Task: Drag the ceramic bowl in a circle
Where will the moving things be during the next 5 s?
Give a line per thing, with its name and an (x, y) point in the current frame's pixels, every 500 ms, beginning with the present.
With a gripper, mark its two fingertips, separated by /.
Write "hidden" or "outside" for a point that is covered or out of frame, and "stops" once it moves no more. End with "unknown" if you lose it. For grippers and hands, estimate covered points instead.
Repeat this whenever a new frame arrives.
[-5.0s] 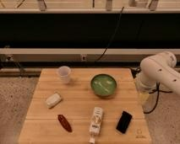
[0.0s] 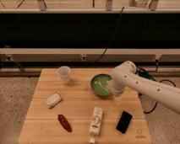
robot's right gripper: (116, 106)/(107, 90) (116, 108)/(107, 92) (115, 107)/(105, 92) (114, 107)/(104, 92) (113, 106)/(104, 93) (110, 103)/(106, 97) (106, 95)/(106, 94) (107, 93)/(106, 92) (110, 92)/(109, 91) (106, 93)/(105, 92) (107, 91)/(106, 91)

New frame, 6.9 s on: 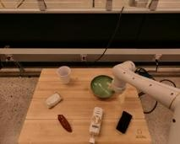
green ceramic bowl: (103, 87) (104, 87) (104, 87) (100, 88) (93, 89) (93, 89) stops
robot's right gripper: (120, 104)/(109, 91) (118, 102)/(111, 94) (113, 98)/(112, 97) (102, 97)/(101, 97) (102, 98)/(101, 97) (101, 99)/(101, 98) (103, 98)/(102, 97) (104, 96)/(103, 95) (104, 97)/(103, 96) (103, 96)/(102, 96) (103, 95)/(102, 95)

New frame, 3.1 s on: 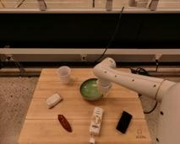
robot's right gripper: (104, 97)/(103, 96) (104, 96)/(103, 95) (103, 97)/(102, 96) (103, 96)/(102, 95) (103, 95)/(102, 95) (103, 96)/(102, 95) (103, 94)/(102, 93) (104, 95)/(103, 95) (104, 96)/(102, 96) (106, 97)/(102, 95) (112, 96)/(111, 96)

